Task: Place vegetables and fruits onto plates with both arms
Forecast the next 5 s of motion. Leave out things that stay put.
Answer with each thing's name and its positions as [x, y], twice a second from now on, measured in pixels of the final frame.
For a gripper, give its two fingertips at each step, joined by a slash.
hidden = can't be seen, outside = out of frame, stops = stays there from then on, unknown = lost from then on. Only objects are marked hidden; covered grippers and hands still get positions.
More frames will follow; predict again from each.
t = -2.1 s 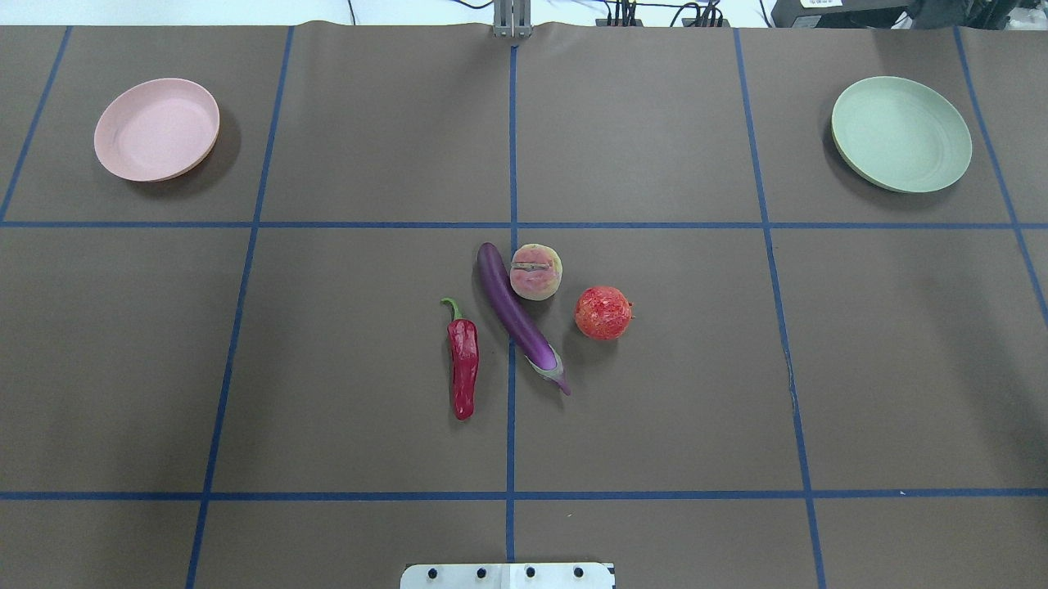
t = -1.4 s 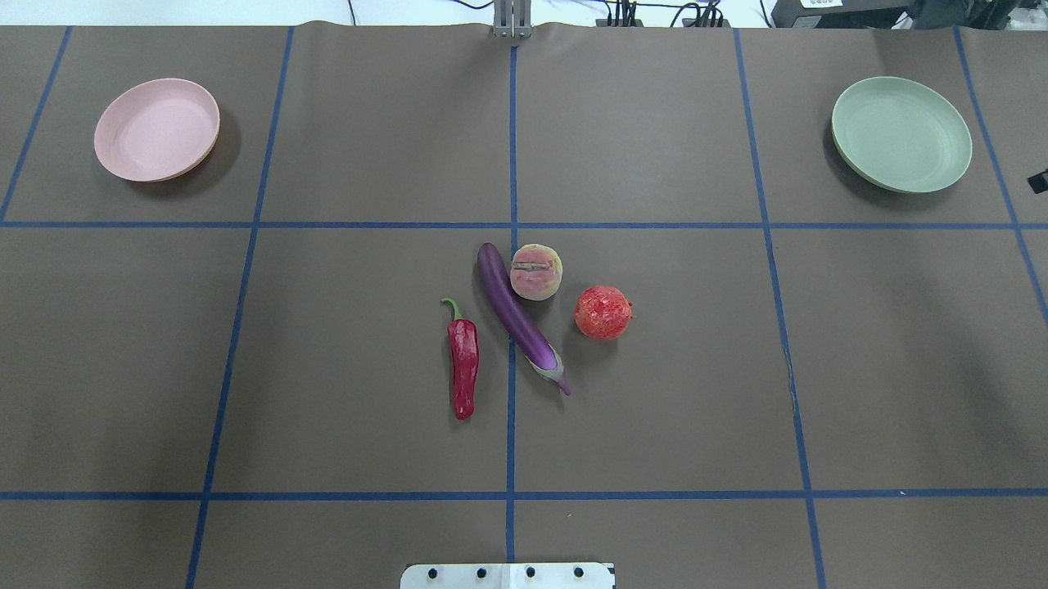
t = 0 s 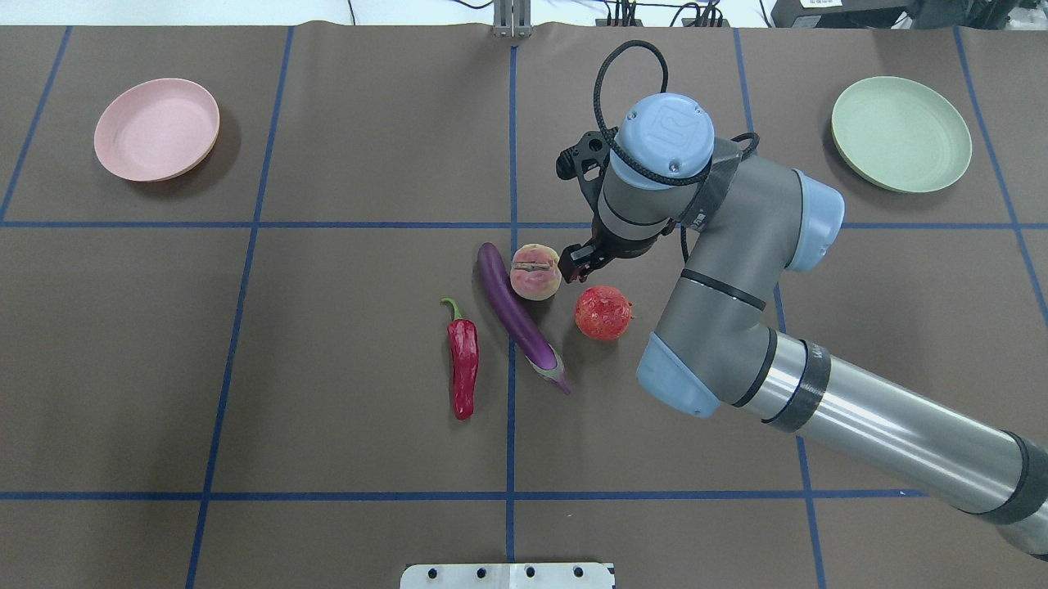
red pomegranate: [604, 313] [604, 313] [643, 277] [705, 220] [766, 163] [835, 139] [897, 142] [898, 147] stops
robot's right gripper: [582, 273]/[637, 246] [573, 309]/[628, 281] [574, 337]/[626, 308] [590, 316]/[632, 294] [695, 198]/[739, 179] [833, 138]/[872, 125] [884, 159]/[927, 146] [854, 126]/[905, 117] [727, 126]/[781, 118] [580, 161]/[638, 154] [510, 203]/[570, 197]

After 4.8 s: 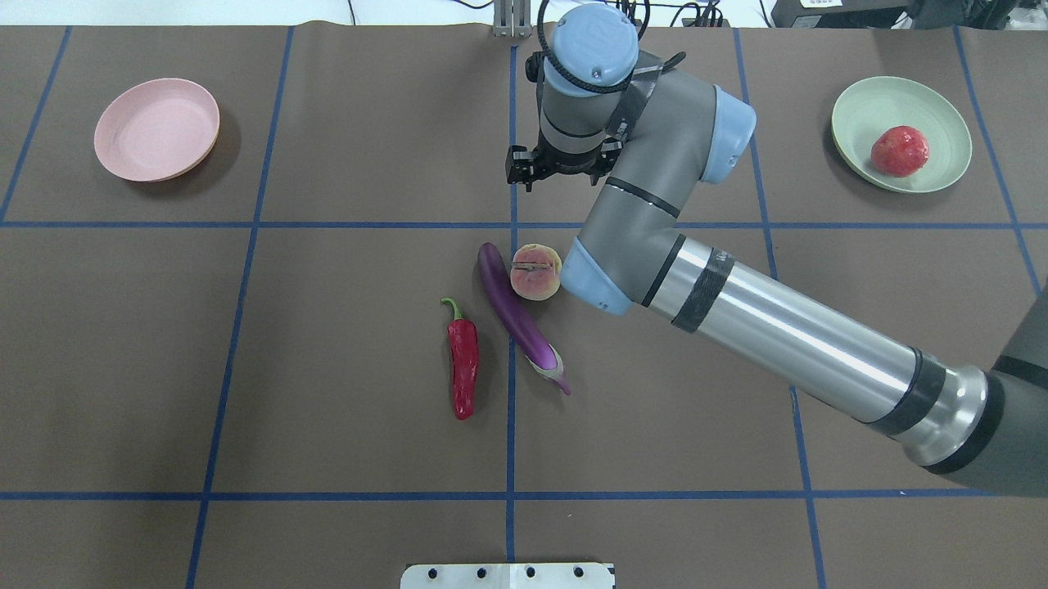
pink and yellow peach: [535, 272] [535, 272] [535, 272] [535, 272] [548, 240] [693, 138] [820, 94] [884, 102] [892, 116] [885, 116] [875, 113]
robot's right gripper: [530, 186]/[589, 179] [493, 225]/[554, 218] [502, 250]/[560, 242] [512, 274]/[566, 265] [526, 248]/[574, 240] [659, 142]/[705, 129] [800, 90]/[840, 78] [861, 103]/[902, 92] [911, 87]/[965, 78] [1003, 103]/outside outside

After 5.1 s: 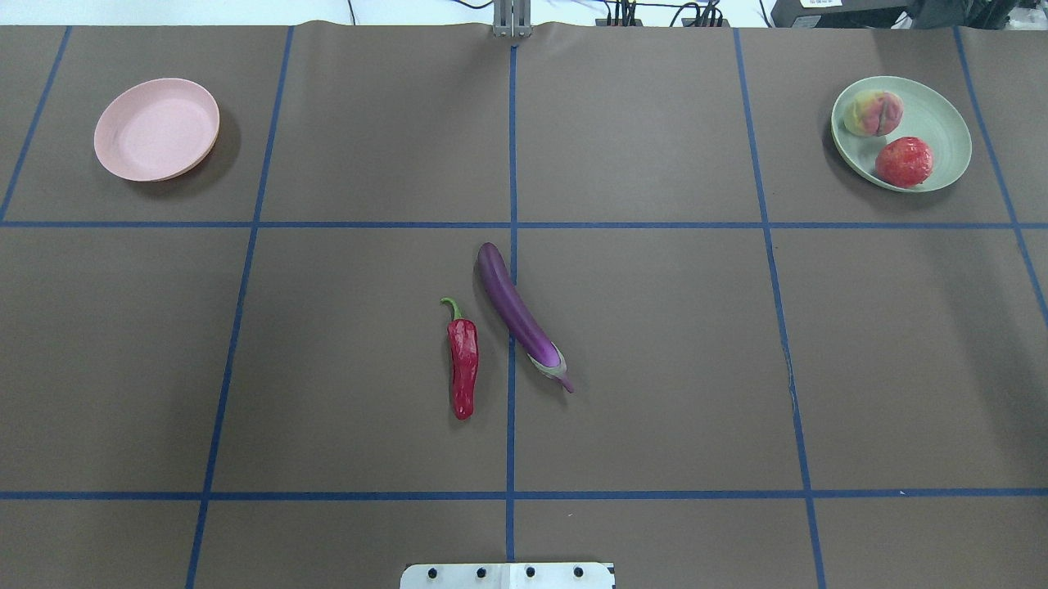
red chili pepper: [463, 362] [463, 362] [463, 362] [463, 362] [463, 362] [463, 362] [463, 362] [463, 362] [454, 356] [407, 285] [359, 209]
robot's left gripper: outside outside/[26, 149] [185, 198]/[248, 197] [366, 289]/[431, 290] [413, 320]/[476, 323] [424, 334]/[487, 335] [430, 346]/[483, 348] [436, 356]/[480, 358] [445, 355]/[467, 356] [409, 299]/[432, 302] [297, 154]/[319, 161]

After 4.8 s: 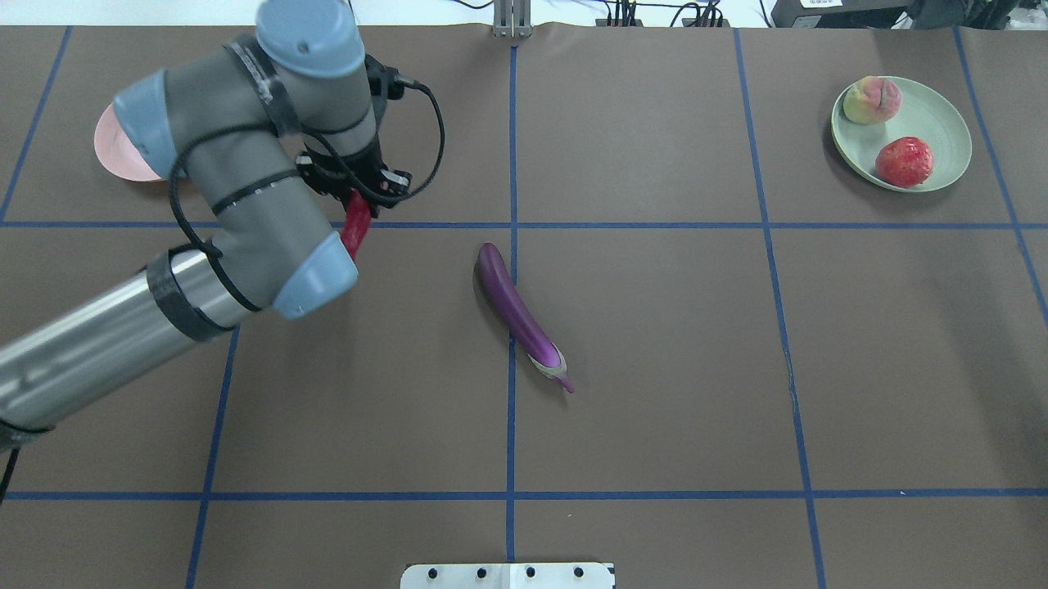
red chili pepper: [359, 209] hidden hidden [157, 126] stops
purple eggplant: [519, 316] [519, 316] [519, 316] [519, 316] [519, 316] [519, 316] [519, 316] [510, 309] [444, 240] [256, 114] [148, 101]
robot's left gripper: [352, 211]/[374, 216] [219, 97]/[240, 107] [148, 86]/[167, 96] [133, 92]/[174, 112] [237, 105]/[294, 110] [425, 214]/[482, 196] [473, 297]/[525, 276] [488, 301]/[514, 293] [434, 226]/[461, 226] [248, 76]/[273, 90] [135, 74]/[156, 89]

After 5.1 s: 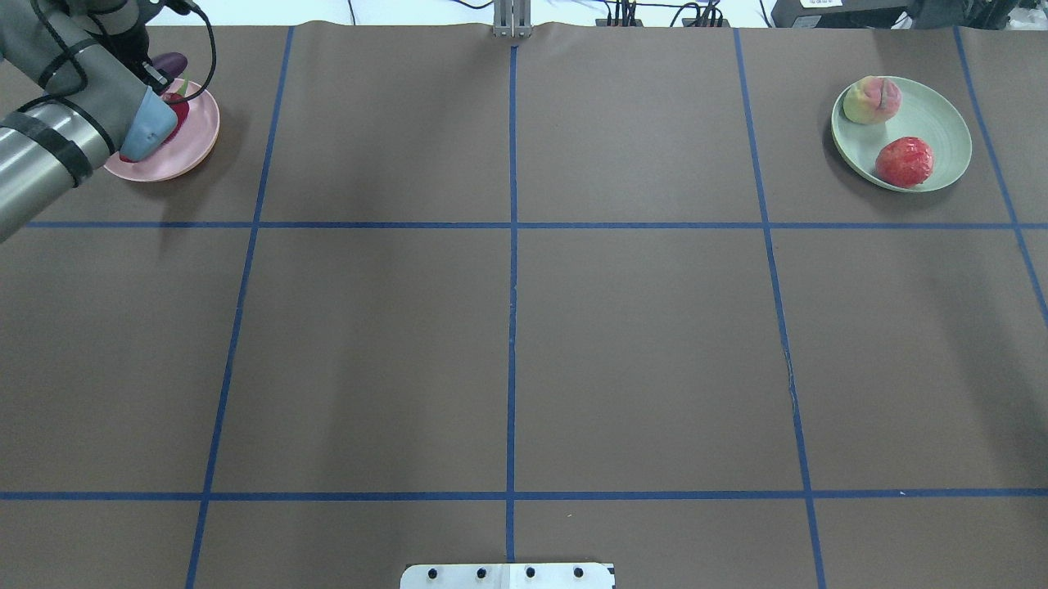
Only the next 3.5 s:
purple eggplant: [128, 108] [152, 131] [155, 139] stops
robot's left gripper: [133, 88]/[153, 103] [158, 112]/[178, 127] [143, 94]/[191, 127] [58, 52]/[115, 74] outside outside outside outside

